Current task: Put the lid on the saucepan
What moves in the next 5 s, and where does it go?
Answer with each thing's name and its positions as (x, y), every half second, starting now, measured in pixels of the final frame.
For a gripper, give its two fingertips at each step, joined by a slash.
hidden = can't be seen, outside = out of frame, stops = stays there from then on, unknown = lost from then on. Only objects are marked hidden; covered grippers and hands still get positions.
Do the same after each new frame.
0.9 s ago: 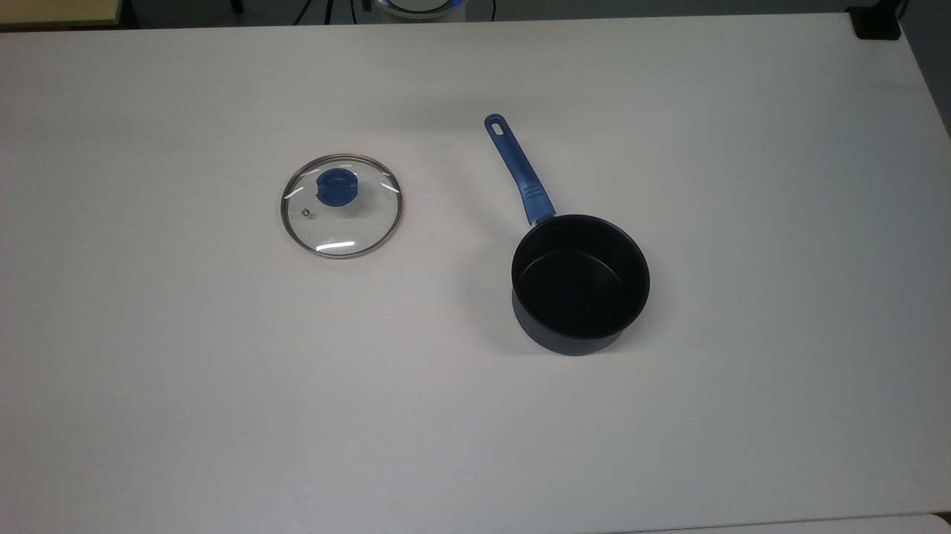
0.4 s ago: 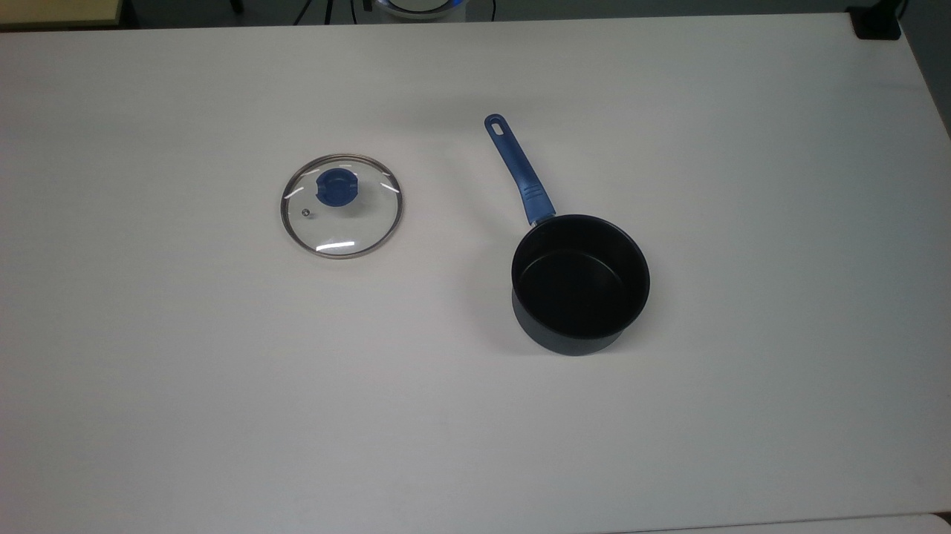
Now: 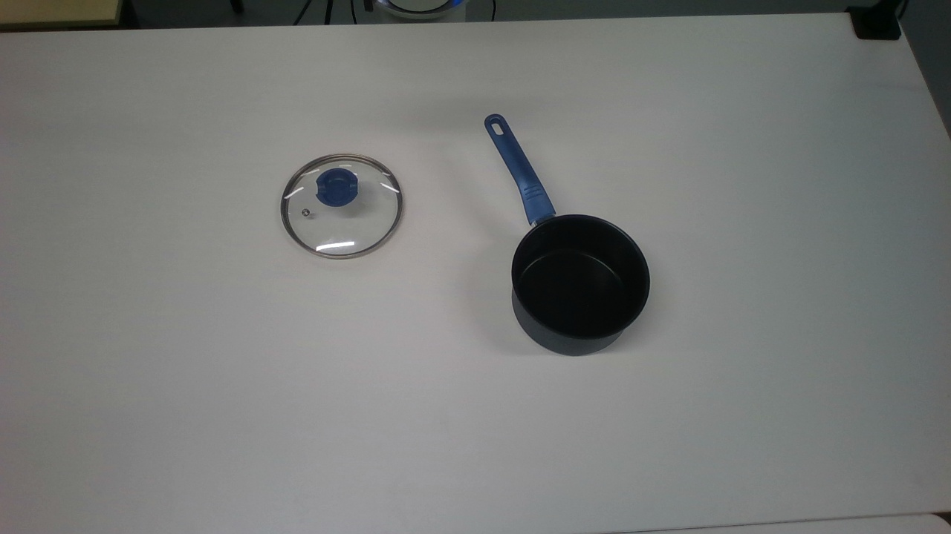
glass lid with blue knob: (342, 205) (342, 205) (342, 205) (342, 205) (342, 205) (343, 205) (368, 205) (455, 213) (550, 256) (568, 264) (573, 263)
gripper: outside/(365, 5) outside/(366, 5) (279, 7)/(366, 11) (287, 83)/(362, 90) (309, 167)/(373, 174) (310, 188)/(370, 193) (334, 195)/(371, 204) (430, 188)/(474, 203) (541, 242)/(581, 259) (552, 251)/(589, 269) (560, 252)/(601, 273)

